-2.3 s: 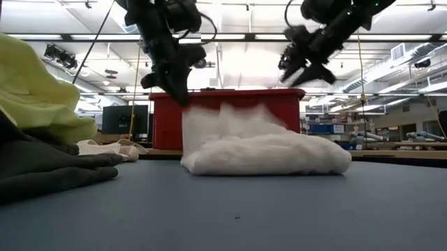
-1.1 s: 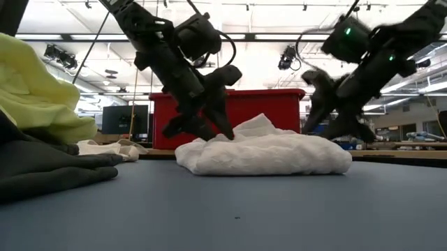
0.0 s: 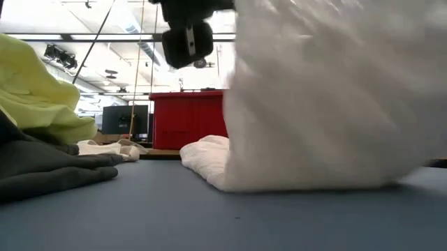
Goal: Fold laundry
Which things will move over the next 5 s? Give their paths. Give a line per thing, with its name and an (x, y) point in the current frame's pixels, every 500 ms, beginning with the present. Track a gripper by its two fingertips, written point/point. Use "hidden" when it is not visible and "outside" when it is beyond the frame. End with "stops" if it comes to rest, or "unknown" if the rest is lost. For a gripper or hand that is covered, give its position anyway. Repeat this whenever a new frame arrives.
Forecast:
white garment: (325, 101) (332, 136) (337, 149) (339, 150) (339, 152) (339, 154) (325, 176) (321, 180) (321, 167) (301, 160) (297, 161)
robot's left gripper: (242, 2)/outside (246, 33)/(248, 4) (236, 144)/(243, 138) (229, 161)/(237, 154) (235, 104)/(238, 90) (288, 176)/(299, 162) outside (264, 153)/(273, 145) (232, 162)/(240, 159) (206, 162)/(214, 161) (179, 111)/(185, 108)
robot's right gripper: outside (434, 71)/(443, 97) (386, 156)/(399, 167) outside outside outside outside outside outside (435, 137)/(437, 137) (405, 109)/(416, 126)

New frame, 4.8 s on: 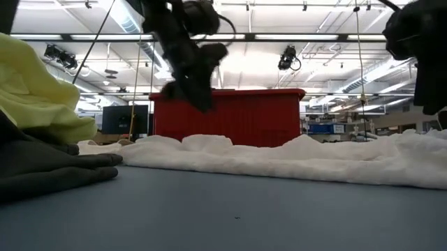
white garment: (297, 161) (297, 160) (290, 159) (286, 159) stops
robot's left gripper: (207, 113)/(213, 110) (132, 152)/(138, 151) (152, 124)/(158, 114) (182, 110)/(186, 103) (148, 118)/(150, 114) (199, 114)/(203, 110) (187, 160)/(196, 152) (193, 114)/(194, 113) (181, 128)/(182, 128) (160, 139)/(160, 138) (164, 139)/(167, 136)
robot's right gripper: (421, 107)/(430, 115) outside (419, 82)/(429, 95) outside outside (310, 91)/(320, 104) (272, 115)/(283, 128) (253, 127)/(264, 142) (250, 147)/(260, 158) (252, 119)/(253, 120) (261, 116)/(262, 116)

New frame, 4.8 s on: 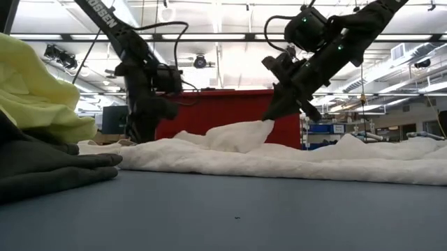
robot's left gripper: (150, 156)/(151, 155) (189, 121)/(193, 115) (210, 144)/(210, 140) (212, 152)/(212, 151) (204, 93)/(204, 93) (163, 127)/(163, 127) (136, 131)/(136, 131) (178, 100)/(178, 99) (168, 114)/(169, 113) (190, 97)/(191, 95) (177, 133)/(178, 132)
robot's right gripper: (263, 121)/(263, 121) (254, 108)/(254, 108) (254, 108)/(254, 108) (254, 108)/(254, 108) (261, 113)/(262, 113) (238, 76)/(238, 76) (252, 116)/(252, 126) (289, 129)/(297, 135) (393, 137)/(397, 139) (372, 108)/(379, 111) (352, 150)/(353, 149)

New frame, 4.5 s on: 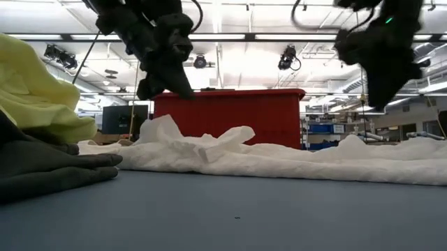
white garment: (283, 156) (290, 156) (297, 156) (308, 157) (321, 160) (325, 163) (328, 166) (332, 169) (332, 170) (332, 171) (342, 148)
robot's left gripper: (190, 97)/(191, 95) (177, 133)/(178, 132) (176, 172)/(176, 171) (187, 162)/(187, 162) (199, 139)/(201, 136) (214, 99)/(215, 95) (271, 87)/(275, 80) (261, 21)/(264, 4) (297, 47)/(310, 13) (347, 174)/(376, 218) outside
robot's right gripper: (372, 108)/(379, 111) (352, 150)/(353, 149) (384, 150)/(384, 150) outside (421, 18)/(431, 46) (444, 111)/outside outside outside outside outside outside

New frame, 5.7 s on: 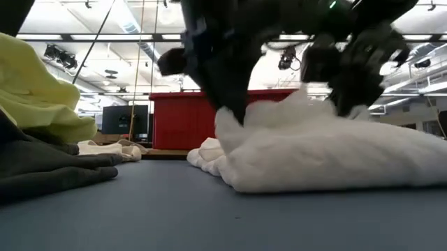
white garment: (321, 151) (320, 152) (320, 152) (329, 153) (337, 136) (322, 121) (292, 142) (262, 142) (246, 143) (252, 147) (249, 147)
robot's left gripper: (235, 124)/(238, 124) (212, 103)/(227, 103) (283, 77)/(302, 67) (255, 183)/(277, 194) outside (251, 78)/(251, 78) (224, 142)/(224, 142) (222, 145)/(222, 144) (228, 116)/(228, 116) (212, 141)/(212, 141) (214, 122)/(215, 122)
robot's right gripper: (340, 134)/(336, 139) (342, 91)/(330, 107) outside/(404, 90) (442, 191)/(397, 178) outside (333, 97)/(333, 98) (288, 135)/(290, 137) (281, 92)/(292, 108) (273, 126)/(280, 137) (269, 148)/(278, 157) (271, 126)/(279, 136)

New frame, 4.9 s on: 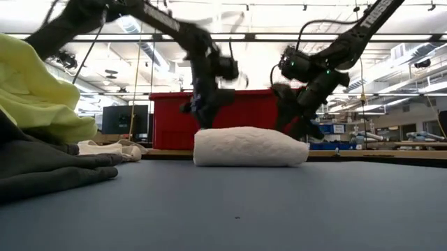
white garment: (249, 147) (249, 147) (249, 147) (248, 147) (249, 141) (234, 115) (136, 53) (45, 42) (30, 55) (26, 42) (31, 46)
robot's left gripper: (206, 136)/(207, 136) (204, 104)/(212, 101) (186, 132)/(206, 119) (188, 164)/(208, 148) (221, 159)/(227, 154) (227, 98)/(228, 96) (96, 59)/(97, 56) outside outside outside outside
robot's right gripper: (271, 136)/(279, 145) (284, 127)/(293, 137) (282, 124)/(299, 142) (265, 144)/(287, 164) (261, 150)/(276, 164) (255, 128)/(257, 131) (177, 34)/(179, 41) (29, 16)/(33, 25) outside outside (78, 17)/(105, 54)

